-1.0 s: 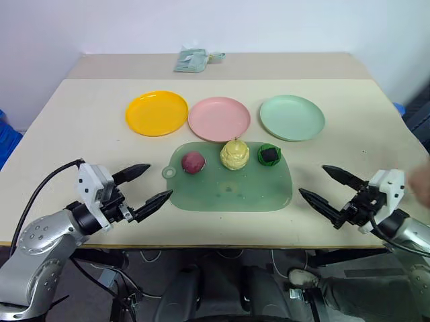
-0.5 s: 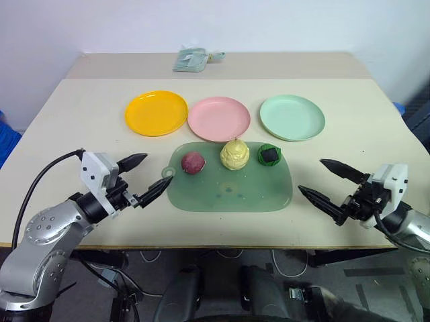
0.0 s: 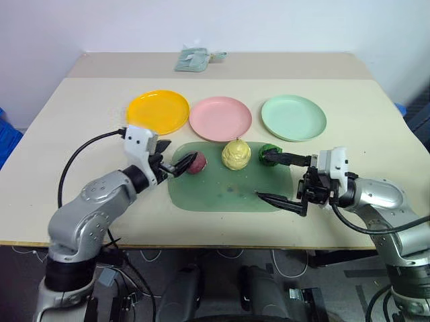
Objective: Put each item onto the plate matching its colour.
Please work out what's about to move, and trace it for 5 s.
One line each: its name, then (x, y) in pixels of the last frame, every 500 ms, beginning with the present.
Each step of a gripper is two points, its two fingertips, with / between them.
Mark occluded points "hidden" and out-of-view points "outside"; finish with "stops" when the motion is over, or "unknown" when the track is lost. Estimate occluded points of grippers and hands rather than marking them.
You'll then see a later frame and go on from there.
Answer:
dark red round fruit: (193, 162) (191, 161) (200, 134) (209, 107) (209, 118) (208, 119) (204, 121) stops
pale yellow pear-shaped fruit: (235, 154) (235, 154) (235, 154) (235, 154) (235, 154) (235, 154) (235, 154) (235, 154) (219, 131) (187, 99) (173, 106)
left gripper: (171, 141)/(198, 152) (184, 152)/(203, 160) (193, 128)/(211, 133) (202, 104)/(218, 107) (212, 118)/(232, 126) (223, 129)/(240, 146) (235, 129)/(252, 148) (234, 133)/(250, 151) (215, 116)/(227, 124) (180, 92)/(193, 98) (173, 118)/(186, 132)
right gripper: (262, 156)/(255, 193) (259, 154)/(251, 190) (266, 132)/(253, 167) (273, 111)/(255, 145) (274, 120)/(255, 153) (274, 131)/(255, 164) (288, 150)/(267, 180) (320, 170)/(296, 199) (315, 161)/(292, 191) (305, 153)/(282, 182) (289, 148)/(270, 174)

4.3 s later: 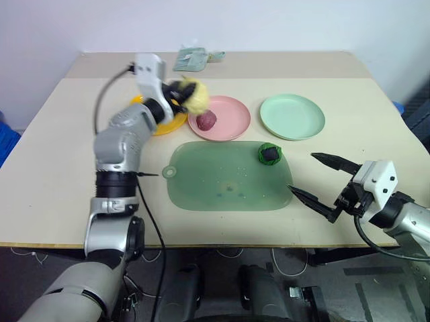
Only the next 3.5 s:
pale yellow pear-shaped fruit: (193, 96) (179, 103) (165, 110) (153, 115) stops
green ball with black patch: (269, 155) (267, 154) (265, 154) (262, 154) (272, 120) (279, 105) (275, 116) (274, 120)
left gripper: (183, 82)/(196, 85) (176, 107)/(189, 119) (168, 133)/(183, 153) (161, 160)/(173, 191) (167, 157)/(183, 185) (165, 151)/(186, 175) (157, 147)/(181, 166) (152, 148)/(177, 166)
right gripper: (311, 154)/(288, 186) (295, 150)/(275, 177) (280, 146)/(262, 169) (265, 142)/(250, 162) (278, 113)/(260, 126) (289, 102)/(271, 114) (294, 119)/(276, 136) (304, 137)/(286, 157)

